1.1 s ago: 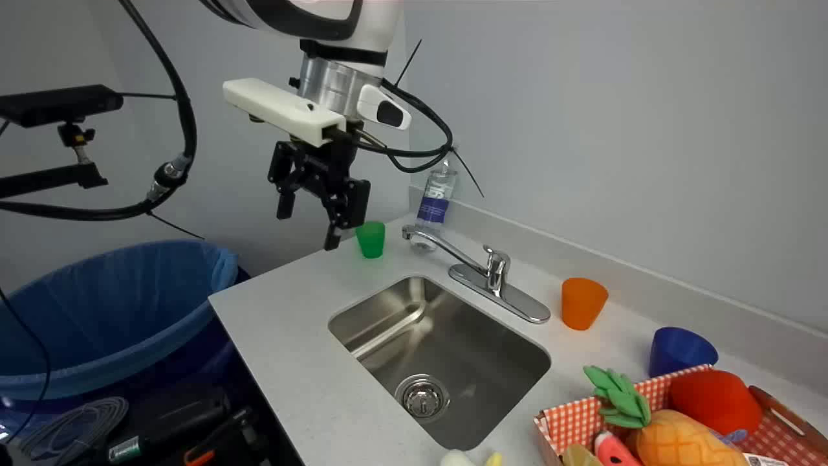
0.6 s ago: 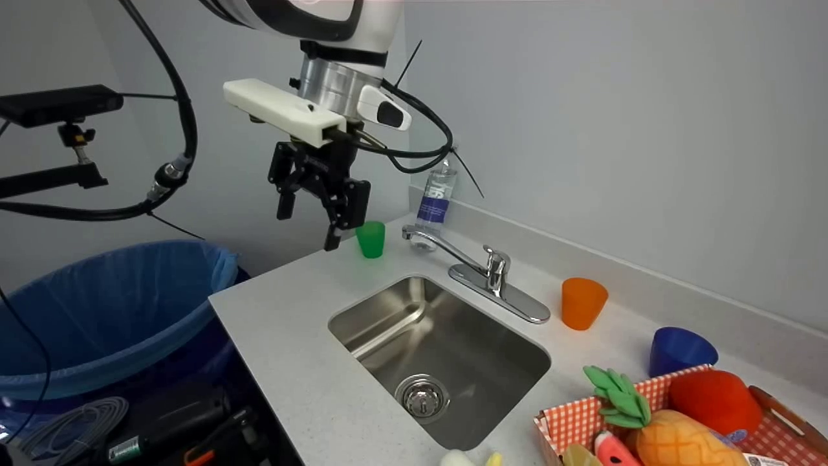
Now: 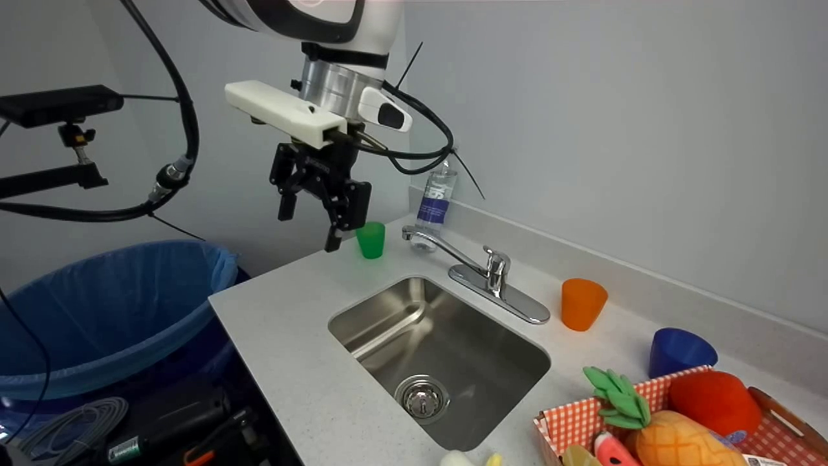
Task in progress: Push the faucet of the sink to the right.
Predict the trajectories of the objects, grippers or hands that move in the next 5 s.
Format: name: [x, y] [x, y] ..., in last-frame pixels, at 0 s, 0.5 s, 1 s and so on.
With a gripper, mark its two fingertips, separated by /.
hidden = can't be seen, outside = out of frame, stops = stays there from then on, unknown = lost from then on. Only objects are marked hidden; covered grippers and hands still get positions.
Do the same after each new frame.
gripper: [331, 250]/[288, 222] [358, 251]/[321, 223] [385, 247]/[358, 222] [391, 247]/[364, 222] [391, 246]/[365, 221] [391, 246]/[364, 222] [384, 247]/[360, 224] [401, 234]/[383, 213] [420, 229]/[403, 208] [425, 225]/[410, 205] [425, 226]/[413, 207]

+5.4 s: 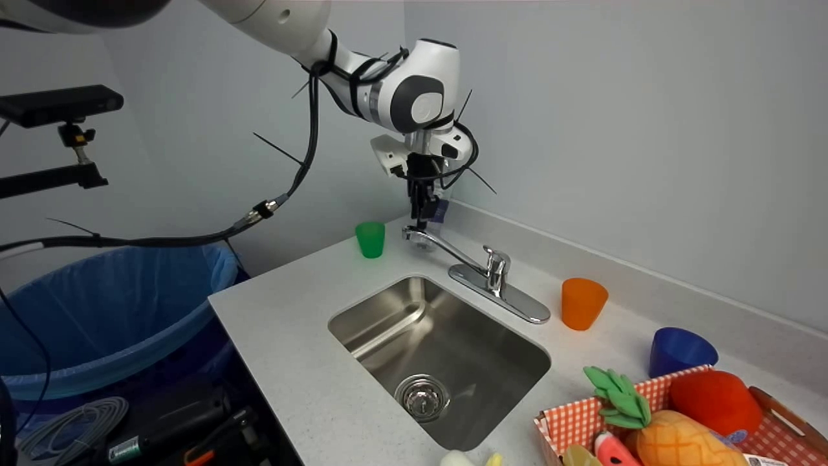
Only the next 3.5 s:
chrome faucet spout: [445, 249] [444, 251] [444, 255] [446, 261] [451, 267] [462, 276] [477, 285] [486, 289]
gripper: [422, 230]/[417, 220] [414, 232]/[414, 232] [412, 240]/[412, 240] [417, 249]/[417, 248] [424, 262]/[424, 261] [435, 278]/[435, 278] [454, 297]/[454, 297] [481, 316]/[481, 316]

